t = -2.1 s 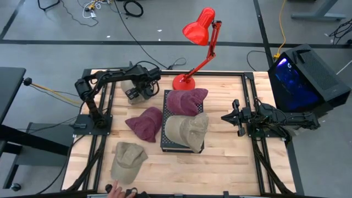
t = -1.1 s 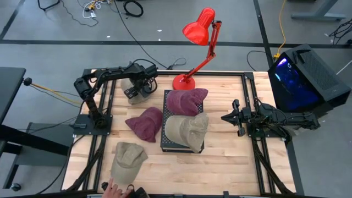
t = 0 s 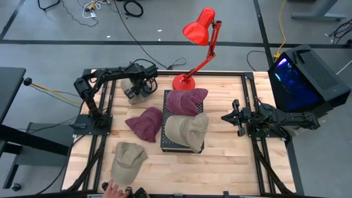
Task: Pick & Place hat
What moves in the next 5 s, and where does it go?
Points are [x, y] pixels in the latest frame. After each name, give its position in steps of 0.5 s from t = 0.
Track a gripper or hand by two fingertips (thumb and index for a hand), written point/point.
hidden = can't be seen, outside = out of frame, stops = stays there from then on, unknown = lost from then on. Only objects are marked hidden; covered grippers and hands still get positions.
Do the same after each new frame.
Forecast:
tan baseball cap: [135, 91] [135, 91] [135, 91] [135, 91] [135, 91] [135, 91] [135, 91] [136, 89] [137, 85] [140, 78] [143, 76]
human hand: [128, 192]/[121, 191] [127, 193]/[121, 191] [125, 194]/[121, 192] [124, 195]/[120, 193] [119, 196]/[114, 194] [109, 197]/[104, 195] [105, 197]/[98, 196] outside outside outside outside
robot's left gripper: [142, 90]/[139, 92] [141, 91]/[140, 92] [140, 91]/[140, 92] [140, 92]/[140, 92] [139, 90]/[138, 90] [138, 89]/[137, 89] [136, 87]/[136, 87] [136, 85]/[135, 85] [137, 80]/[137, 80] [139, 70]/[139, 70] [141, 66]/[141, 66]

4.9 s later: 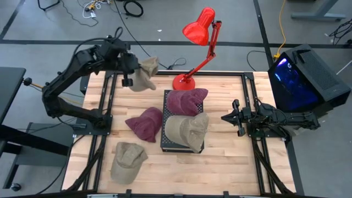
tan baseball cap: [142, 75] [145, 76] [152, 89] [159, 101] [166, 112] [173, 119] [181, 123] [186, 121] [187, 122] stops
robot's left gripper: [141, 66]/[141, 66] [144, 67]/[144, 67] [149, 79]/[149, 79] [156, 91]/[156, 91] [163, 99]/[163, 99] [170, 107]/[170, 107] [177, 111]/[177, 111] [184, 110]/[184, 111] [187, 112]/[187, 112] [187, 113]/[187, 114] [187, 116]/[187, 117]

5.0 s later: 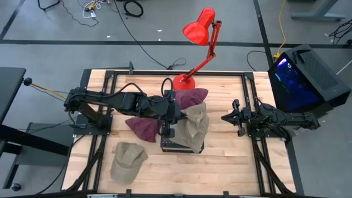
tan baseball cap: [188, 124] [188, 125] [188, 127] [188, 128] [189, 131] stops
robot's left gripper: [187, 116]/[187, 117] [187, 116]/[187, 119] [185, 120]/[185, 122] [183, 120]/[183, 123] [183, 116]/[182, 126] [181, 115]/[180, 124] [172, 110]/[171, 119] [162, 109]/[160, 118] [156, 111]/[156, 119] [145, 113]/[148, 120] [146, 112]/[144, 120]

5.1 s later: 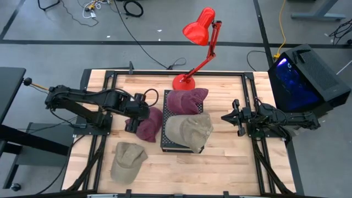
robot's left gripper: [146, 112]/[144, 120] [147, 116]/[141, 122] [147, 119]/[140, 122] [147, 124]/[139, 124] [142, 128]/[135, 126] [145, 129]/[139, 127] [144, 129]/[138, 126] [144, 128]/[140, 127] [142, 128]/[141, 127] [142, 129]/[141, 129] [142, 125]/[142, 125]

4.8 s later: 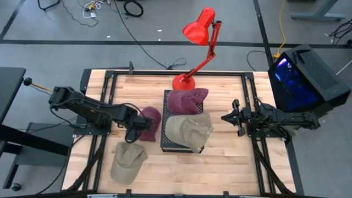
maroon baseball cap: [145, 124] [143, 123] [142, 122] [142, 116] [146, 109] [152, 107] [155, 106] [161, 99] [168, 100] [178, 95] [182, 95]
robot's left gripper: [142, 126]/[141, 126] [141, 124]/[141, 124] [139, 121]/[139, 121] [140, 114]/[140, 114] [142, 105]/[142, 106] [147, 100]/[147, 100] [153, 95]/[153, 95] [157, 87]/[157, 87] [165, 86]/[165, 87] [173, 81]/[174, 81] [178, 83]/[178, 83]

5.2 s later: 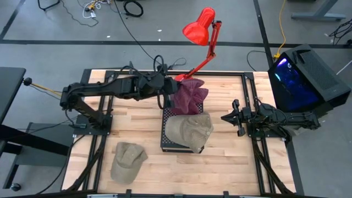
robot's left gripper: [181, 82]/[181, 83] [183, 79]/[183, 79] [184, 78]/[184, 78] [184, 79]/[184, 79] [185, 82]/[185, 82] [185, 86]/[185, 86] [185, 91]/[185, 91] [185, 91]/[185, 91] [187, 92]/[187, 92] [186, 88]/[186, 88] [186, 87]/[186, 88]

